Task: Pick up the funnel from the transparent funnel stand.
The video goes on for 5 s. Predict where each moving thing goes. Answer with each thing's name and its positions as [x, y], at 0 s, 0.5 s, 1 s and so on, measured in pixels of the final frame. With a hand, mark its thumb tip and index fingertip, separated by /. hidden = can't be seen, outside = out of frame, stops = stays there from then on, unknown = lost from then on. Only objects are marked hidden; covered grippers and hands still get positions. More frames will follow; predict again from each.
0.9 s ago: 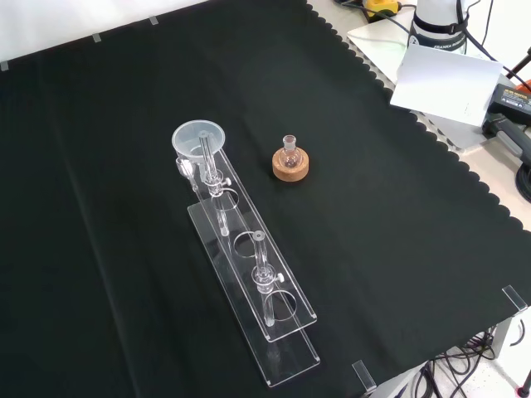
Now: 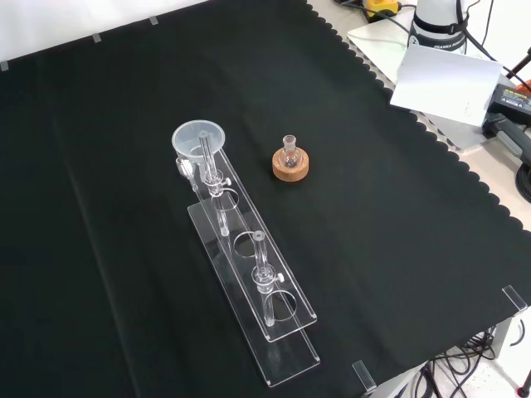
five-fingered robot hand: outside outside outside outside [245, 71]/[172, 62] [242, 93]/[164, 87] [244, 113]/[165, 117] [248, 126]/[170, 138] [251, 131]/[177, 148] [246, 137]/[173, 153] [241, 143]/[171, 158]

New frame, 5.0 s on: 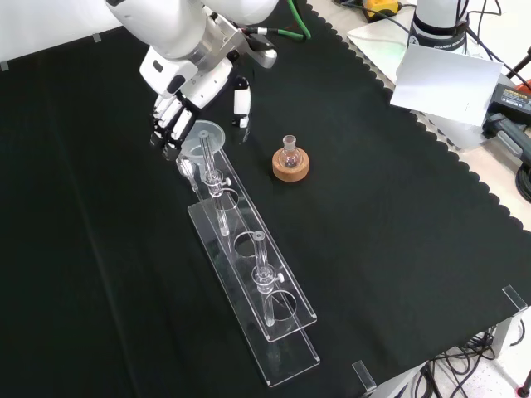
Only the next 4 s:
translucent plastic funnel: [200, 147] [199, 146] [197, 145] [197, 145] [197, 145] [203, 142] [215, 122] [223, 93] [222, 57]
transparent funnel stand: [250, 260] [250, 260] [250, 260] [250, 260] [250, 260] [252, 258] [259, 254] [264, 251] [265, 250]
five-fingered robot hand: [241, 143]/[171, 158] [239, 146]/[169, 162] [237, 149]/[168, 165] [238, 144]/[167, 159] [236, 146]/[166, 165] [238, 146]/[174, 163] [244, 135]/[183, 141] [247, 114]/[185, 108] [244, 82]/[178, 66]

